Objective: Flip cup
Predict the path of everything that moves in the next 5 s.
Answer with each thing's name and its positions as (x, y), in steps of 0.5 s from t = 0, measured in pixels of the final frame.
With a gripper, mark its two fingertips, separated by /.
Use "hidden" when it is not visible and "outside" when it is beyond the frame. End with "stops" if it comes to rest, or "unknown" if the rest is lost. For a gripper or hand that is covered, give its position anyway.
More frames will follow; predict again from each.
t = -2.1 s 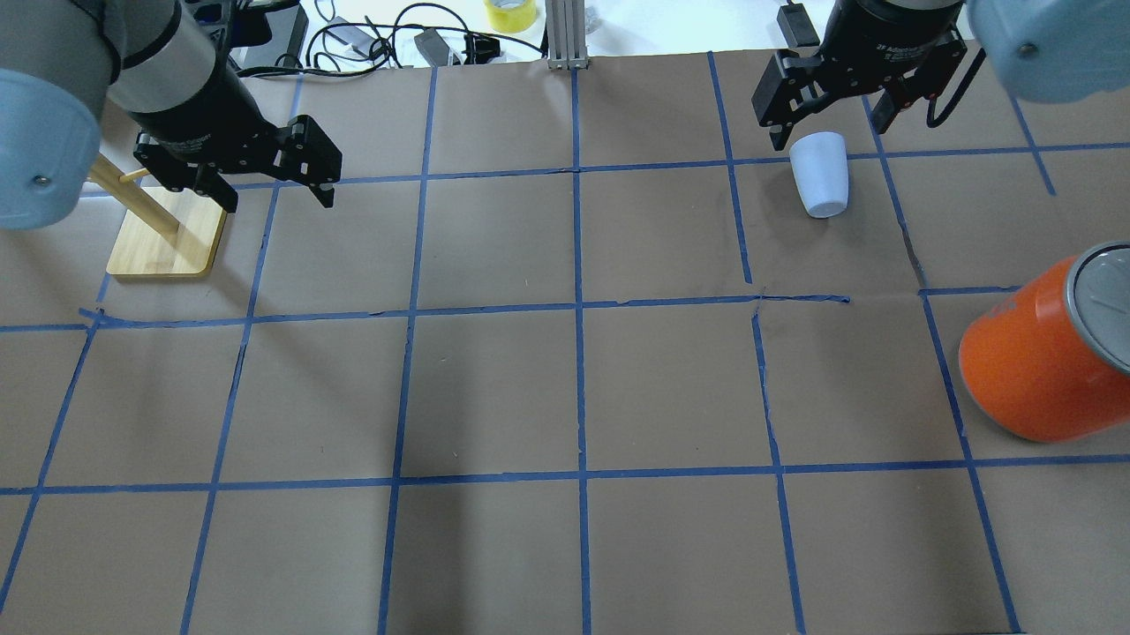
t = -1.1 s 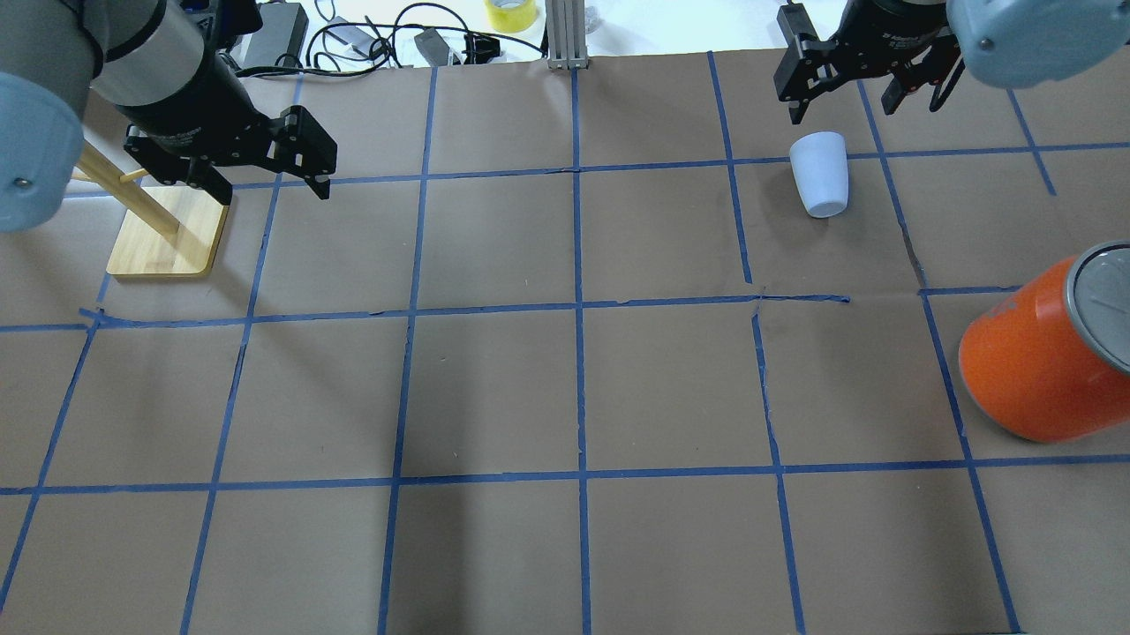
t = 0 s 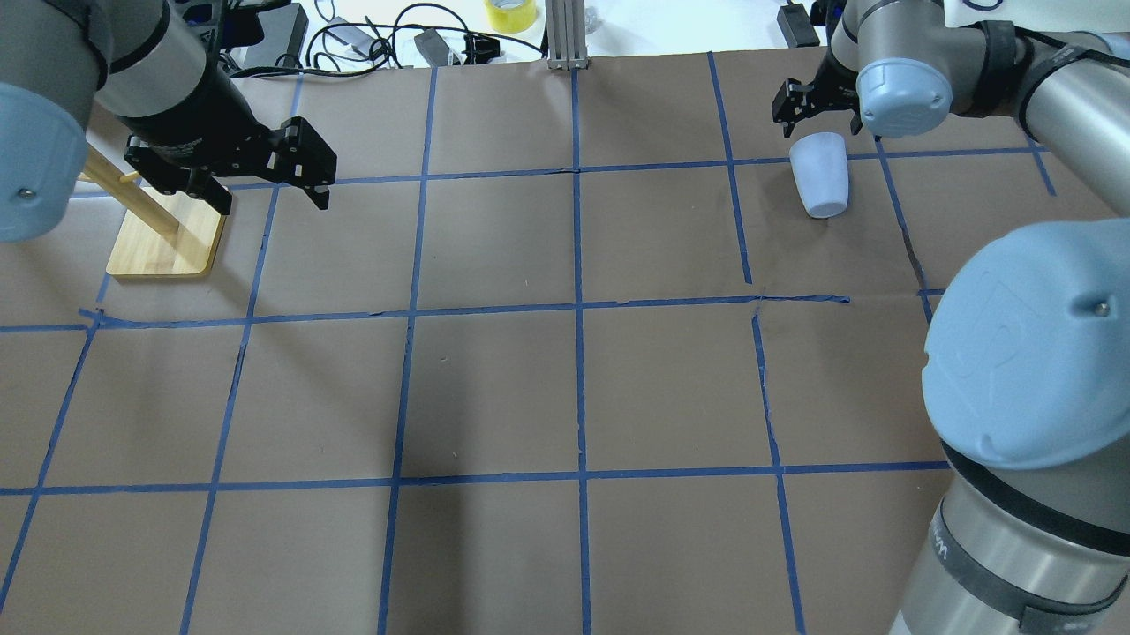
pale blue cup: (819, 175) (819, 175) (819, 175) (819, 175) (819, 181) (784, 177) (724, 161) (629, 179) (558, 226) hidden hidden
robot's left gripper: (234, 208)/(323, 201) (235, 208)/(324, 202) (232, 211)/(321, 205) (224, 213)/(314, 208) (225, 213)/(314, 208) (224, 215)/(314, 210) (208, 207)/(298, 200) (159, 194)/(251, 186) (150, 198)/(242, 192) stops
robot's right gripper: (791, 129)/(853, 127) (802, 143)/(862, 143) (794, 151)/(852, 152) (790, 157)/(846, 156) (790, 163)/(839, 162) (783, 155)/(833, 153) (702, 134)/(752, 121) (582, 171)/(625, 142) (516, 240)/(537, 194) (506, 280)/(511, 231) (502, 293)/(506, 243)

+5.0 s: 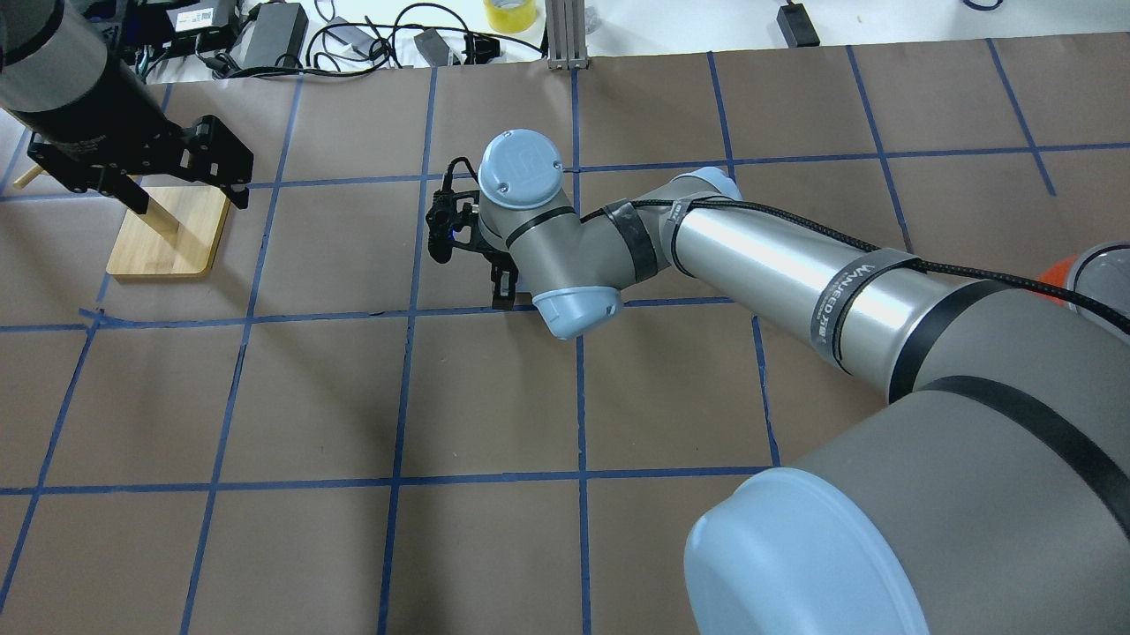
pale blue cup: hidden hidden hidden hidden (531, 265) (531, 265) (531, 265) (531, 265) (529, 265) (525, 262) (505, 250)
robot's left gripper: (151, 207)/(243, 201) (147, 217)/(239, 212) (147, 228)/(240, 222) (161, 248)/(251, 242) (243, 253)/(319, 241) (354, 235)/(413, 208) (445, 243)/(495, 210) (472, 262)/(521, 231) (490, 267)/(536, 238) (509, 259)/(534, 243) (500, 219)/(509, 213)
robot's right gripper: (502, 292)/(506, 243) (503, 294)/(508, 244) (502, 294)/(508, 237) (507, 258)/(516, 197) (568, 208)/(588, 144) (659, 148)/(699, 86) (699, 120)/(769, 81) (779, 131)/(864, 101) (805, 147)/(903, 131) stops

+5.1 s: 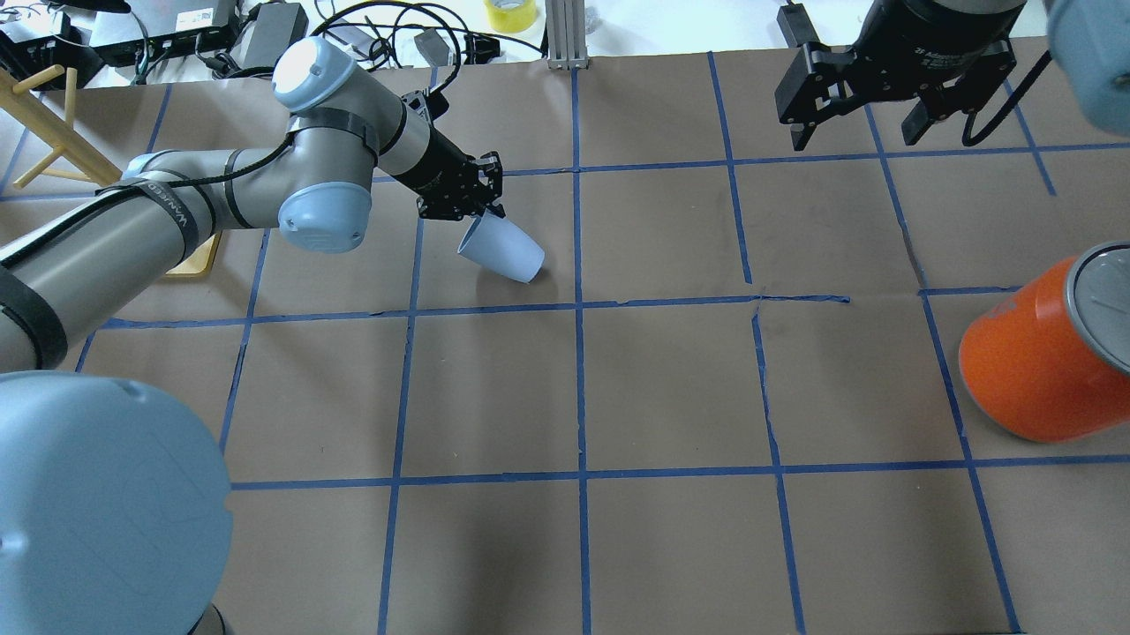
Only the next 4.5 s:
pale blue cup: (501, 247) (452, 229) (401, 188) (342, 160) (334, 178) (322, 208) (321, 215) stops
robot's left gripper: (493, 216)/(500, 212) (456, 200)/(463, 197) (416, 155)/(419, 154) (353, 126)/(356, 127) (353, 152)/(356, 153) (337, 181)/(340, 182) (335, 186)/(340, 186) (319, 185)/(353, 188) (267, 155)/(338, 156) (187, 150)/(277, 149)

